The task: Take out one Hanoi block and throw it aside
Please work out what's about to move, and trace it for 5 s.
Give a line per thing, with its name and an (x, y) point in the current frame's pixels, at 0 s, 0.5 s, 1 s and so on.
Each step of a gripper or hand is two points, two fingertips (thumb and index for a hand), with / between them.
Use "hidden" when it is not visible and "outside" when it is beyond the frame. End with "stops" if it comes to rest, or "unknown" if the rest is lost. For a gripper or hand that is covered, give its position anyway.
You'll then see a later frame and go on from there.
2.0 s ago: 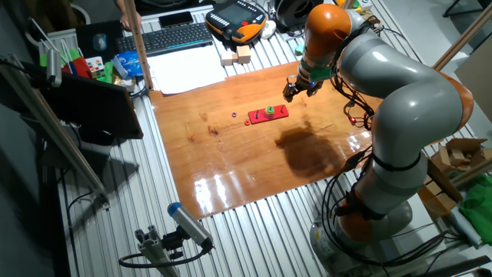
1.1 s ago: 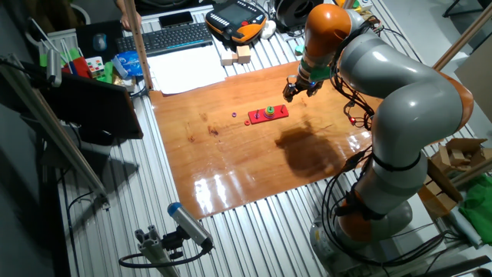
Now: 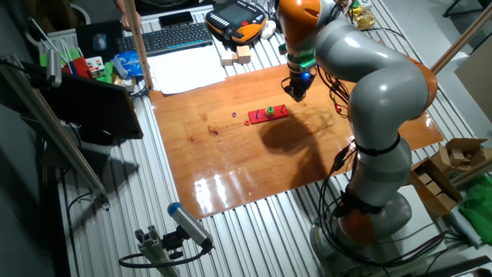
human hand: (139, 25)/(131, 30) (139, 25)/(131, 30) (139, 25)/(131, 30) (139, 25)/(131, 30) (139, 24)/(131, 29) (158, 8)/(150, 14) outside (167, 6)/(175, 10) (163, 9)/(170, 12) (155, 11)/(158, 15) (152, 11)/(155, 15)
gripper: (296, 100)/(299, 98) (298, 99)/(298, 99) (298, 99)/(298, 99) (298, 99)/(298, 99) (297, 99)/(297, 99) (297, 99)/(297, 99) (297, 99)/(297, 99) (287, 98)/(294, 96) (277, 101)/(286, 99) (273, 102)/(283, 100) (270, 105)/(280, 103)

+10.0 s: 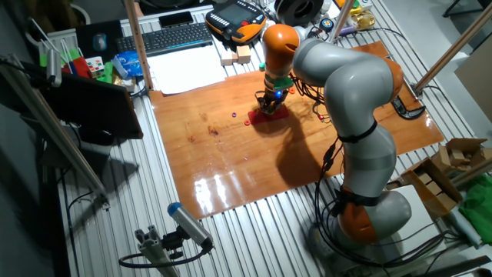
green Hanoi ring: (270, 110) (270, 110) (270, 110) (270, 110) (270, 110) (269, 109) (269, 106) (271, 104) (274, 108) (271, 116) (267, 124)
gripper: (265, 110)/(273, 107) (265, 110)/(272, 108) (265, 110)/(272, 108) (265, 110)/(272, 107) (265, 110)/(272, 107) (265, 109)/(272, 106) (266, 106)/(273, 104) (268, 105)/(275, 102) (273, 108)/(280, 105) (276, 107)/(283, 105) (276, 107)/(284, 104)

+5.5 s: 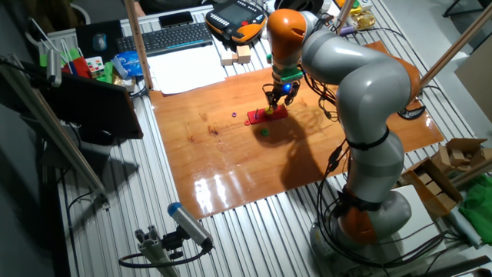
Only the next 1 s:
human hand: outside (165, 2)/(161, 6) (181, 13)/(178, 20)

